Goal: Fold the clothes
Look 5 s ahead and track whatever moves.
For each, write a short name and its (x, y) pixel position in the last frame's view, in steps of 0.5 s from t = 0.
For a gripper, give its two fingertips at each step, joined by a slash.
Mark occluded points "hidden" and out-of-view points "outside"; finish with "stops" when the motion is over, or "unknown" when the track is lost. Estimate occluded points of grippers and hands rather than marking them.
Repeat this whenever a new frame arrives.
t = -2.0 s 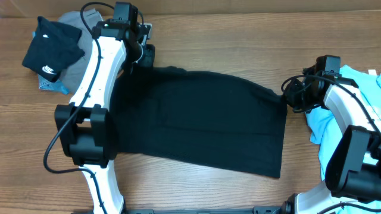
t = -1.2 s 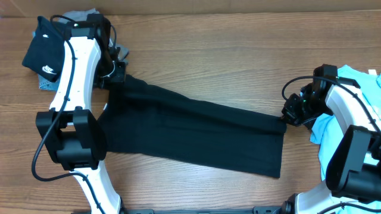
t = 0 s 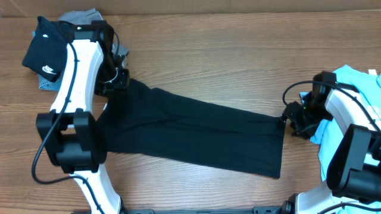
robot's left gripper: (112, 97)/(126, 96) (100, 81)/(119, 81) (109, 90)/(123, 89) (116, 102)/(129, 102) (117, 101)/(130, 100) (117, 101)/(130, 100) (117, 100)/(131, 100) (116, 99)/(131, 99) (123, 99)/(125, 99) (122, 98)/(127, 98) (153, 102)/(154, 102)
robot's right gripper: (278, 124)/(292, 134) (275, 132)/(283, 140) (286, 110)/(295, 118) (276, 116)/(285, 123) (278, 116)/(287, 122) (279, 122)/(280, 122) (282, 124)/(283, 124) (286, 135)/(294, 141) (279, 124)/(282, 126) (282, 135)/(286, 139) (283, 134)/(292, 144)

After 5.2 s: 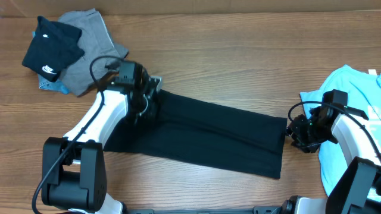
black t-shirt: (190, 133) (190, 133) (190, 133) (190, 133) (190, 133) (190, 133) (193, 131) (198, 126) (187, 125) (182, 124) (178, 124)
robot's left gripper: (155, 113)/(156, 113) (145, 128)/(146, 128) (145, 126)/(145, 126) (145, 110)/(146, 110) (144, 111)/(146, 111) (144, 111)/(146, 111) (143, 112)/(146, 113) (141, 112)/(142, 112) (136, 104)/(139, 105) stops
robot's right gripper: (282, 134)/(292, 143) (276, 137)/(289, 150) (274, 143)/(278, 147) (272, 141)/(280, 149) (277, 134)/(292, 146) (274, 141)/(282, 147) (276, 144)/(276, 144) (288, 124)/(288, 124) (243, 118)/(243, 118) (227, 123)/(227, 123) (205, 117)/(205, 118)

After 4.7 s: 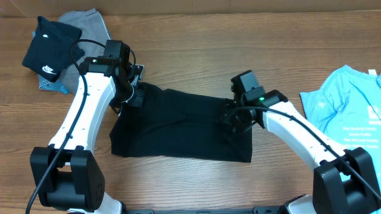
robot's left gripper: (136, 105)/(139, 105) (136, 105)/(139, 105) (135, 105)/(140, 106) (134, 104)/(141, 104) (134, 104)/(141, 104) (134, 104)/(141, 104) (134, 104)/(141, 104) (133, 104)/(142, 104) (125, 104)/(144, 106) (111, 110)/(138, 107) (125, 119)/(144, 118)
robot's right gripper: (218, 120)/(218, 120) (196, 118)/(198, 119) (195, 116)/(202, 119) (219, 123)/(232, 128) (209, 132)/(213, 134) (188, 152)/(194, 152) (195, 134)/(205, 136) (198, 120)/(203, 123) (183, 95)/(194, 100) (217, 99)/(231, 105) (224, 112)/(240, 117)

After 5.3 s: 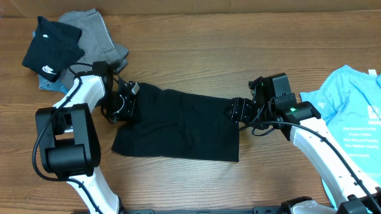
black t-shirt: (178, 124) (180, 128) (170, 117) (179, 124) (179, 123) (178, 122) (178, 122) (178, 122) (178, 122) (181, 124) (183, 125)
robot's left gripper: (136, 119)/(139, 119) (134, 122)/(135, 122) (155, 96)/(156, 96) (184, 115)/(195, 117) (160, 96)/(181, 99) (161, 95)/(176, 100) (161, 104)/(173, 108) (176, 98)/(189, 104) (176, 110)/(177, 110) (186, 125)/(187, 126) (179, 126)/(192, 132)
robot's right gripper: (225, 112)/(241, 117) (225, 112)/(241, 117) (226, 112)/(243, 117) (232, 111)/(251, 118) (232, 112)/(251, 119) (232, 112)/(251, 119) (231, 106)/(250, 113) stops

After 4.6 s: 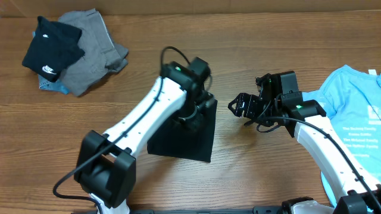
black t-shirt: (183, 125) (183, 125) (186, 124) (189, 124) (189, 125) (193, 126) (198, 127) (198, 127) (199, 125) (203, 120) (205, 118)
robot's left gripper: (190, 129)/(193, 130) (172, 115)/(189, 123) (193, 128)/(193, 128) (207, 143)/(214, 147) (189, 125)/(204, 131) (157, 97)/(176, 99) (152, 105)/(171, 107) (166, 108)/(171, 109) (161, 110)/(176, 112) (157, 111)/(178, 114) (162, 113)/(185, 113)
robot's right gripper: (230, 107)/(248, 113) (230, 107)/(248, 113) (230, 109)/(248, 115) (233, 108)/(252, 114) (229, 109)/(248, 116) (211, 147)/(215, 147) (226, 148)/(244, 150) (210, 99)/(227, 100) (206, 96)/(207, 96) (225, 89)/(235, 93) (220, 118)/(221, 118)

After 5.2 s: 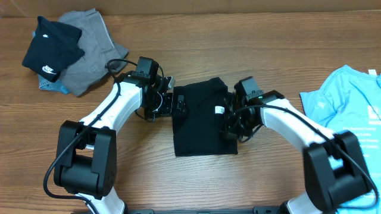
black t-shirt: (205, 118) (205, 118) (208, 119) (198, 112) (127, 73) (70, 41) stops
robot's left gripper: (164, 114)/(187, 112) (172, 115)/(193, 109) (201, 119)/(209, 117) (189, 107)/(190, 107) (102, 16)/(103, 16) (50, 53)/(64, 35) (11, 60)/(22, 40) (92, 75)/(132, 82) (85, 97)/(128, 100) (88, 95)/(130, 98) (89, 95)/(130, 97)
robot's right gripper: (220, 135)/(221, 135) (224, 143)/(224, 144) (224, 144)/(225, 144) (235, 129)/(239, 131) (238, 113)/(244, 115) (240, 118)/(245, 120) (238, 105)/(244, 107) (244, 87)/(272, 84) (245, 89)/(273, 88) (245, 79)/(274, 73) (260, 115)/(295, 97)

